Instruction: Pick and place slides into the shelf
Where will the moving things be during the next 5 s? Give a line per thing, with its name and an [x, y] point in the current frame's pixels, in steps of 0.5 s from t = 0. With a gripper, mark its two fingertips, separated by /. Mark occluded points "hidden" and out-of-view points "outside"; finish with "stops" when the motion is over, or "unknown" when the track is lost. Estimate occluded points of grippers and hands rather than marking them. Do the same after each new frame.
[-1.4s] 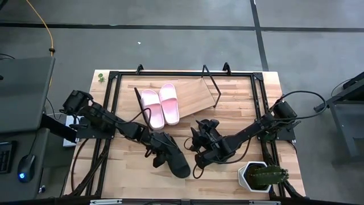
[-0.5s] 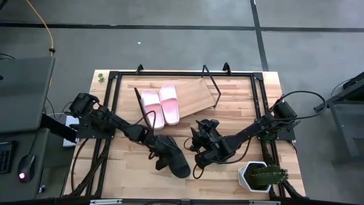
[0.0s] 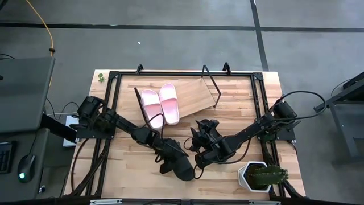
black slide sandal: [178, 159] [178, 159] [178, 159] [178, 159] [181, 157] [181, 155] [180, 152] [180, 147] [180, 143] stops
robot's left gripper: [177, 163]/[176, 169] [177, 162]/[176, 168] [177, 162]/[176, 168] [177, 165]/[177, 165] [179, 164]/[179, 164] [178, 164]/[178, 164] [177, 161]/[177, 161] [175, 155]/[175, 155] stops
robot's right gripper: [191, 127]/[195, 121] [191, 127]/[195, 121] [191, 127]/[195, 121] [191, 127]/[195, 121] [191, 127]/[195, 121] [193, 133]/[197, 126] [195, 142]/[197, 135] [195, 155]/[195, 147] [194, 160]/[194, 154] [192, 158]/[191, 151] [189, 156]/[188, 150]

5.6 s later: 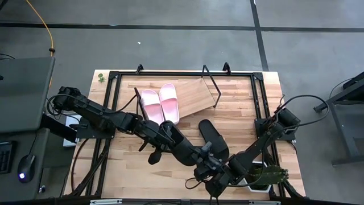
robot's left gripper: [176, 152]/[176, 153] [176, 152]/[176, 153] [176, 153]/[176, 153] [175, 152]/[175, 153] [175, 151]/[175, 152] [176, 149]/[176, 150] [177, 147]/[176, 150] [178, 144]/[176, 150] [178, 142]/[176, 149] [175, 133]/[174, 140] [171, 125]/[172, 131]

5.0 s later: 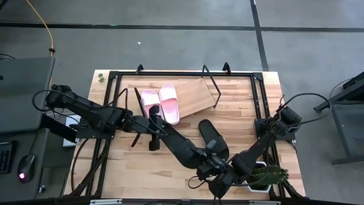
black slide sandal: [180, 146] [186, 133] [191, 120] [197, 107] [198, 103] [196, 103] [196, 102] [194, 103] [191, 105] [190, 103] [188, 101]
robot's right gripper: [191, 148]/[191, 148] [194, 141]/[194, 141] [197, 129]/[197, 128] [203, 112]/[203, 112] [208, 106]/[208, 106] [205, 102]/[205, 102] [203, 101]/[203, 101] [200, 102]/[200, 102] [197, 103]/[197, 103] [196, 102]/[196, 102] [193, 101]/[193, 101]

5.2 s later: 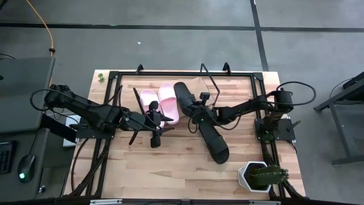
robot's right gripper: [192, 101]/[192, 101] [190, 104]/[190, 104] [189, 106]/[189, 106] [188, 107]/[188, 107] [187, 109]/[188, 106] [187, 110]/[188, 106] [187, 111]/[188, 106] [185, 115]/[186, 109] [186, 122]/[186, 117] [192, 125]/[193, 119] [204, 135]/[204, 129]

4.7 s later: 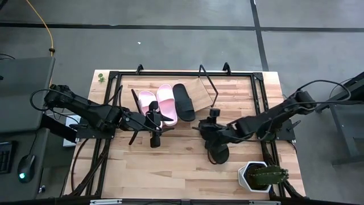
robot's right gripper: [198, 127]/[199, 121] [205, 140]/[206, 133] [208, 149]/[209, 142] [211, 153]/[211, 146] [216, 156]/[216, 149] [215, 159]/[216, 152] [217, 161]/[217, 154] [217, 161]/[218, 154] [217, 157]/[218, 151] [218, 157]/[219, 151] [218, 154]/[219, 148]

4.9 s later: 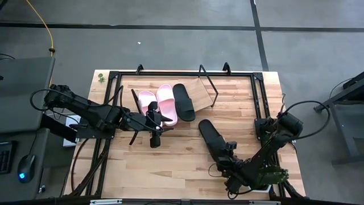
black slide sandal: [214, 141] [214, 141] [213, 140] [213, 140] [213, 140] [213, 139] [213, 138] [212, 138] [212, 138] [214, 132] [212, 130]
robot's right gripper: [219, 154]/[219, 148] [217, 152]/[218, 146] [217, 150]/[218, 145] [214, 149]/[216, 144] [215, 150]/[216, 145] [215, 149]/[216, 144] [215, 146]/[215, 146] [216, 145]/[216, 145] [215, 142]/[215, 142] [219, 135]/[219, 135] [217, 133]/[217, 133]

